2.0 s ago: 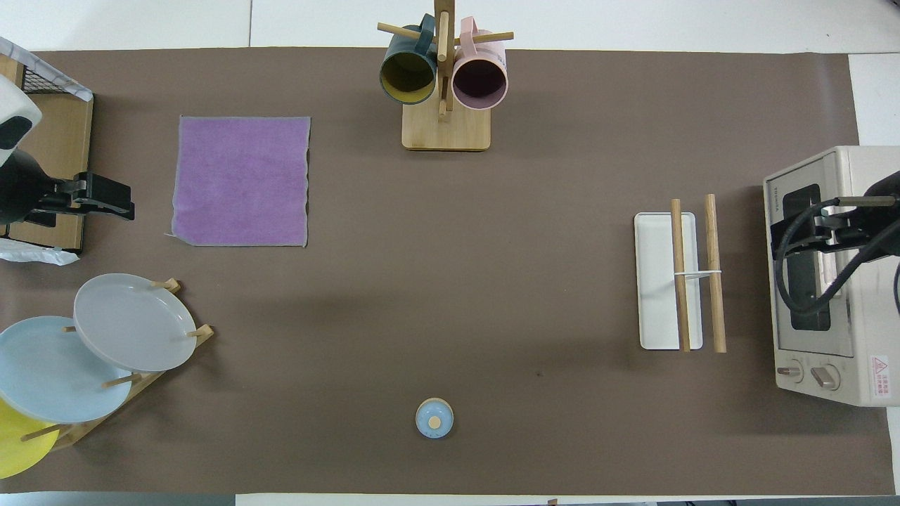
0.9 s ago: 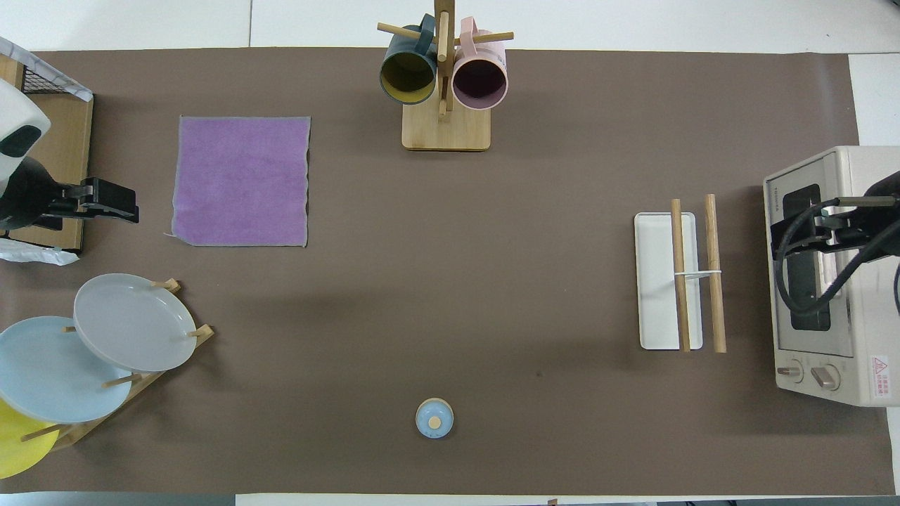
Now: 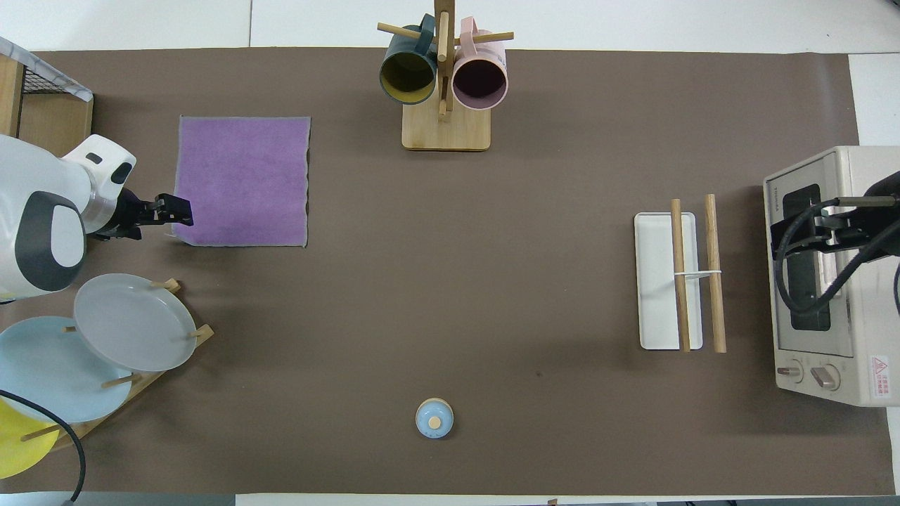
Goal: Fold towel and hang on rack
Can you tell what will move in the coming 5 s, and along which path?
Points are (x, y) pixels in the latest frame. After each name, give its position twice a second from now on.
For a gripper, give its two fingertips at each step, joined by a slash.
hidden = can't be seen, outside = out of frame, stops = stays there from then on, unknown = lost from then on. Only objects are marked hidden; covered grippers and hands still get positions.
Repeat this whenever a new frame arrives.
purple and grey towel: (242, 181) (242, 181) (242, 181) (242, 181) (242, 181) (242, 181) (249, 182) (262, 184) (274, 188) stops
robot's left gripper: (186, 219)/(137, 231) (189, 216)/(150, 230) (181, 222)/(165, 227) (181, 222)/(166, 228) (177, 228)/(174, 229) (174, 224)/(173, 224) (184, 212)/(183, 212) (256, 208)/(255, 207) (292, 229)/(280, 225) (299, 221)/(246, 211) (257, 190)/(209, 192)

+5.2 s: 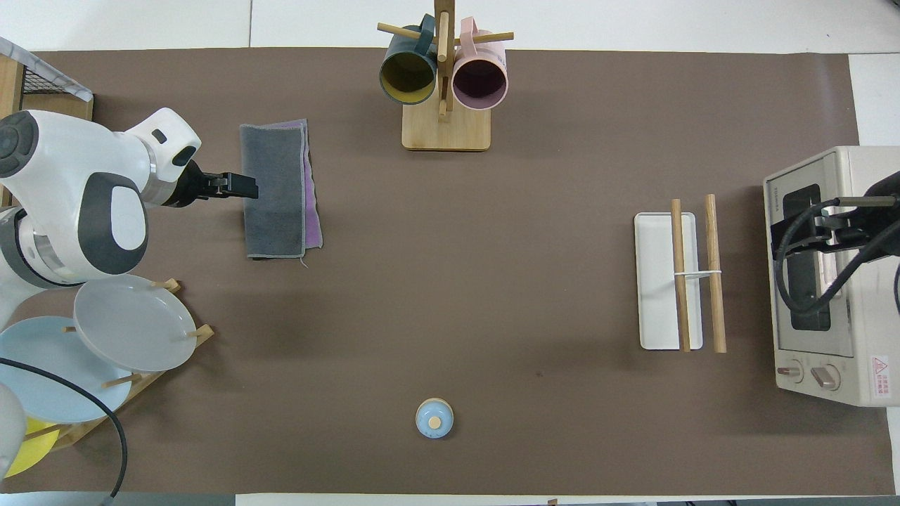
purple and grey towel: (280, 190) (280, 190) (280, 190) (280, 190) (280, 190) (279, 189) (276, 192) (297, 192) (288, 189) (310, 189) (341, 193)
robot's left gripper: (253, 191)/(209, 193) (273, 199)/(233, 203) (274, 203)/(240, 206) (273, 207)/(241, 210) (266, 212)/(253, 213) (257, 206)/(256, 206) (265, 180)/(264, 180) (288, 171)/(288, 172) (277, 155)/(277, 157) (296, 148)/(297, 149) (330, 153)/(331, 154)

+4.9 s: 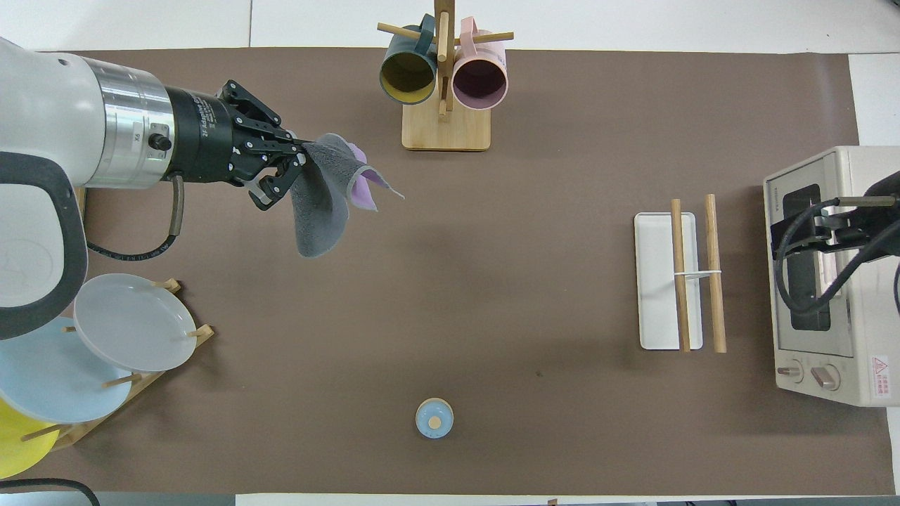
purple and grey towel: (330, 190) (389, 205) (396, 207) (409, 209) (411, 207) (411, 208) (410, 207) (409, 209) (409, 217) (419, 238) (506, 239)
robot's left gripper: (323, 151)/(324, 152) (374, 170)/(375, 171) (386, 172)/(387, 173) (397, 173)/(398, 175) (397, 172)/(398, 173) (397, 170)/(398, 171) (396, 172)/(398, 173) (396, 172)/(397, 173) (395, 174)/(396, 175) (386, 173)/(405, 190) (348, 158)/(397, 210)
robot's right gripper: (860, 253)/(777, 251) (861, 274)/(777, 273) (712, 273)/(644, 267) (557, 298)/(510, 240) (495, 243)/(494, 160) (428, 233)/(437, 155) (413, 205)/(425, 129) (402, 182)/(408, 137) (400, 179)/(400, 176) (448, 217)/(447, 215) (545, 258)/(542, 258)

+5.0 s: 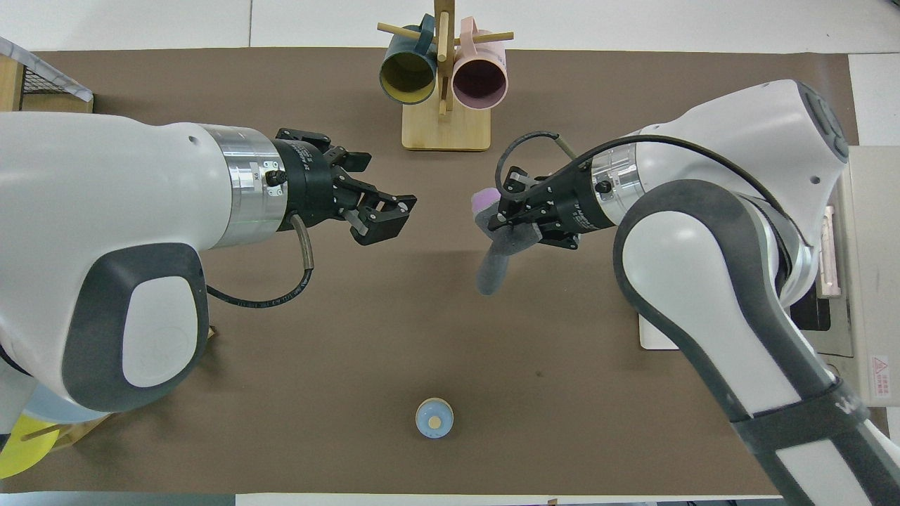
purple and grey towel: (501, 238) (606, 279) (655, 267) (688, 263) (689, 264) (685, 269) stops
robot's left gripper: (350, 158)/(399, 209) (277, 146)/(312, 209) (211, 139)/(223, 211) (167, 144)/(146, 207) (133, 160)/(72, 196) (123, 212)/(47, 222) (146, 217)/(71, 222) (149, 214)/(75, 220) (139, 213)/(64, 221) (135, 212)/(60, 220) (121, 211)/(47, 221)
robot's right gripper: (541, 256)/(538, 255) (621, 272)/(618, 272) (681, 257)/(678, 258) (736, 249)/(733, 250) (743, 254)/(741, 256) (763, 248)/(725, 265) (792, 237)/(732, 263) (837, 198)/(765, 226) (828, 211)/(753, 231) (821, 217)/(745, 232) (834, 224)/(755, 236)

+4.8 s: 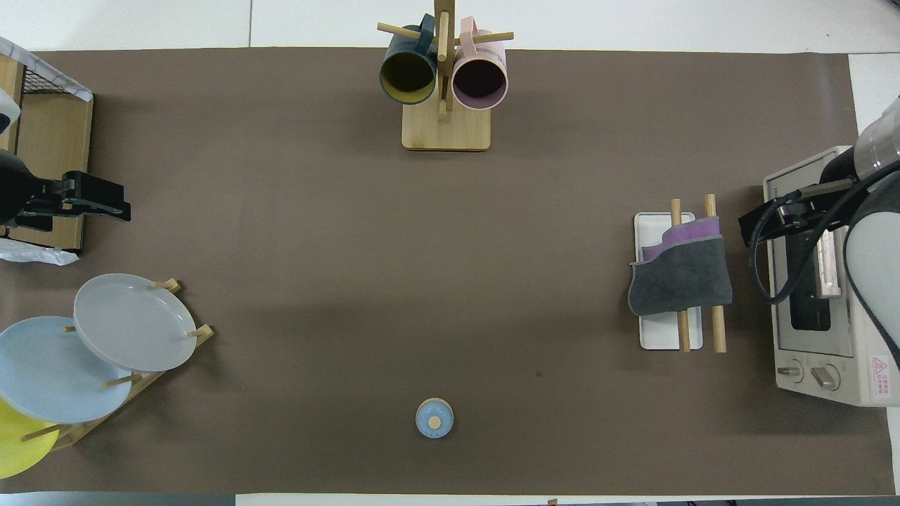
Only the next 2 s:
robot's right gripper: (825, 223)/(749, 238) (829, 226)/(750, 236) (829, 233)/(750, 243) (867, 236)/(787, 240) (866, 236)/(786, 240)

